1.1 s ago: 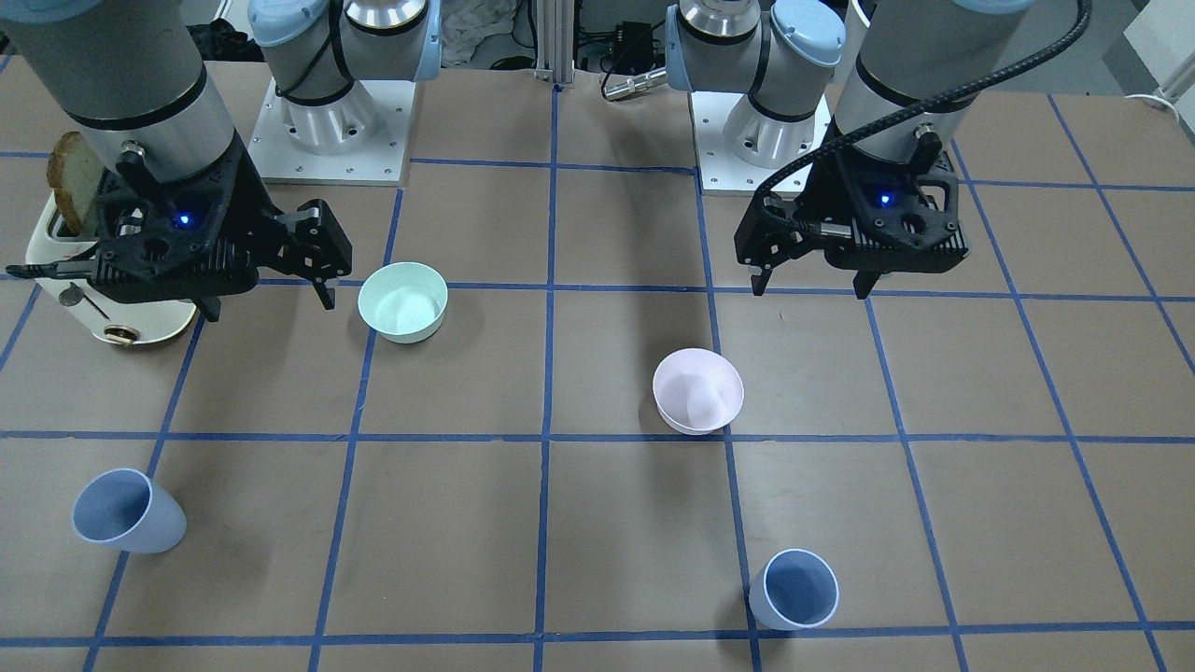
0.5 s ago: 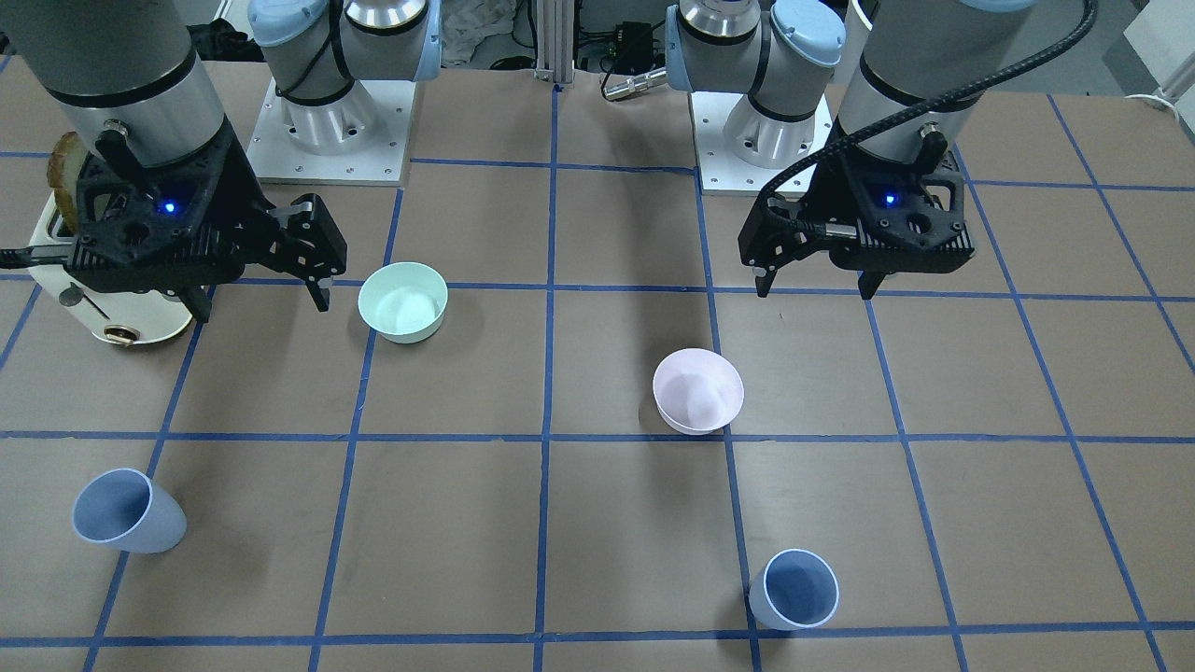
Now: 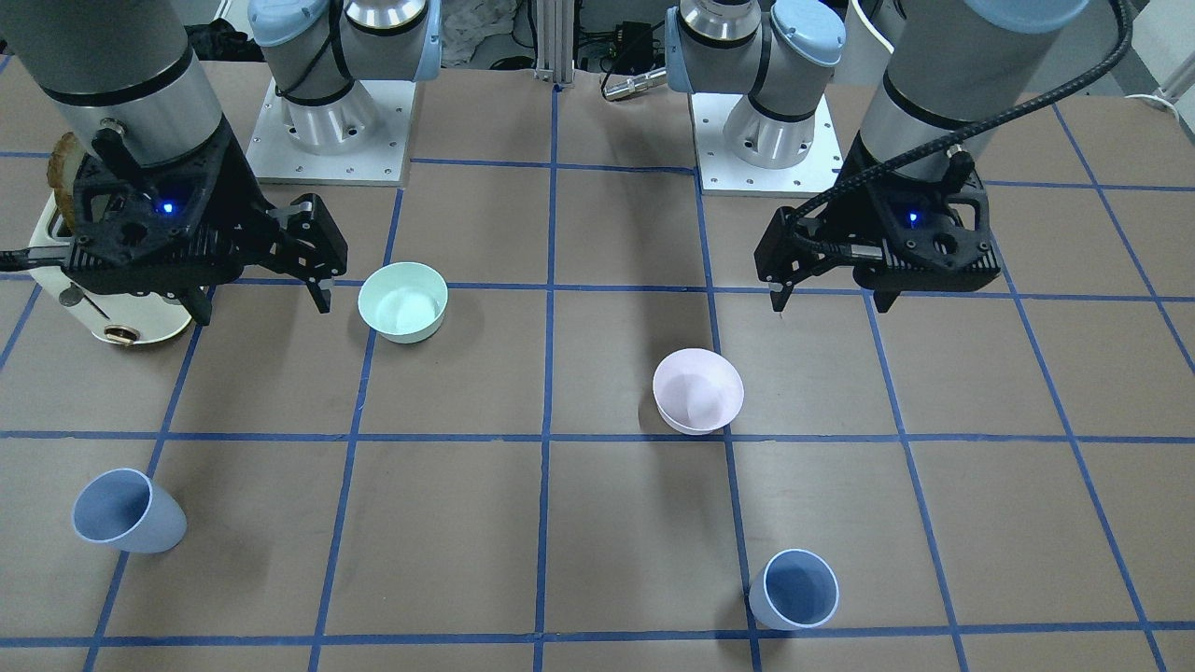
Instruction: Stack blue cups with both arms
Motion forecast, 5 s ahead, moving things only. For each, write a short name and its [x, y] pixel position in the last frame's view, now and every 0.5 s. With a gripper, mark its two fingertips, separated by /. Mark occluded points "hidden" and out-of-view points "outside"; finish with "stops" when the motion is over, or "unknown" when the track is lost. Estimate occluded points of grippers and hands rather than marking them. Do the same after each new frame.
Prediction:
blue cup: [129, 511] [129, 511] [129, 511] [129, 511] [129, 511] [129, 511] [129, 511] [175, 503] [240, 491] [306, 480] [419, 455]
blue cup: [794, 590] [794, 590] [794, 590] [794, 590] [762, 583] [689, 567] [590, 525] [553, 505] [546, 498] [538, 491] [536, 489]
robot's left gripper: [872, 308]/[778, 307] [869, 435]/[776, 435] [854, 579]/[764, 577] [816, 596]/[738, 592] [779, 595]/[759, 594] [688, 574]/[684, 574] [546, 523]/[543, 523] [517, 491]/[511, 491] [569, 464]/[505, 469] [664, 399]/[571, 399] [743, 320]/[645, 318]
robot's right gripper: [323, 307]/[213, 318] [305, 324]/[196, 333] [214, 448]/[109, 452] [130, 523]/[36, 524] [100, 515]/[11, 515] [131, 499]/[52, 500] [128, 497]/[81, 498] [96, 499]/[92, 499] [102, 497]/[97, 497] [229, 483]/[224, 483] [394, 441]/[390, 441]

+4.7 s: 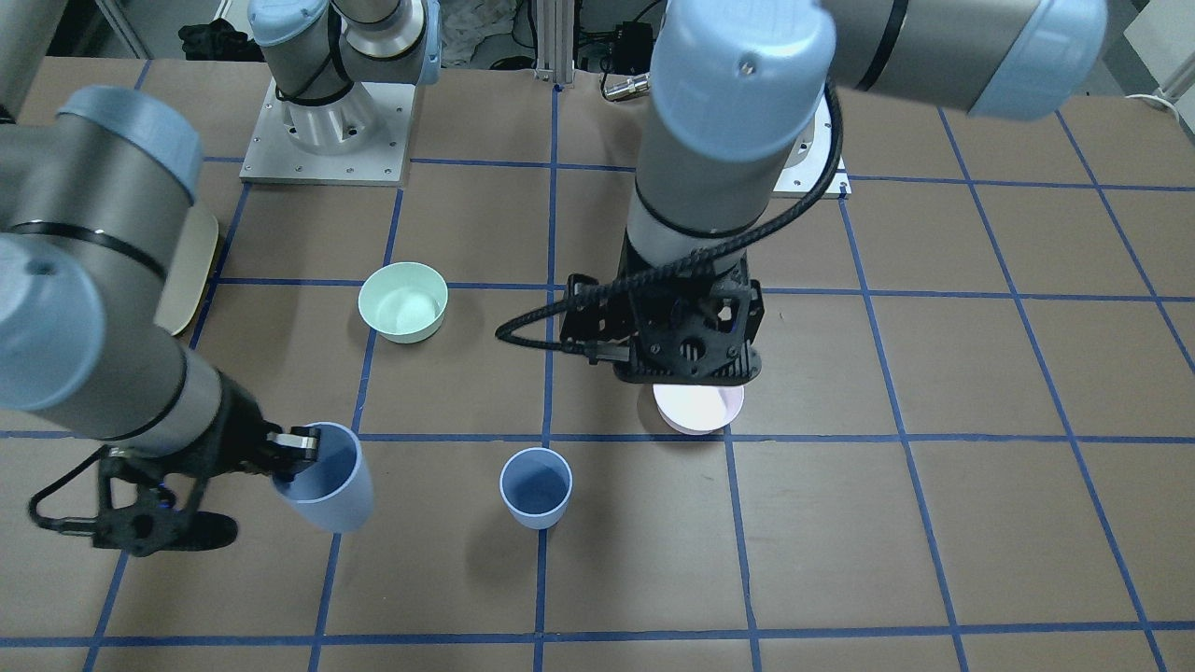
blue cup: [327, 476] [461, 445] [520, 438] [532, 448] [535, 461] [538, 474] stops
robot's left gripper: [691, 366]/[594, 364] [764, 319]/[668, 318] [798, 321]/[701, 322] [800, 322]/[704, 323] [800, 322]/[704, 323] [800, 322]/[704, 323] [799, 321]/[703, 322] [798, 320]/[702, 321] [800, 319]/[703, 320] [800, 318]/[702, 317] [801, 339]/[702, 334]
robot's right gripper: [284, 470]/[279, 470] [430, 431]/[425, 431] [492, 422]/[488, 422] [499, 430]/[495, 429] [504, 441]/[500, 440] [512, 460]/[489, 455] [465, 469]/[377, 461] [326, 373]/[221, 379] [329, 303]/[227, 310] [342, 300]/[238, 310] [342, 300]/[238, 308]

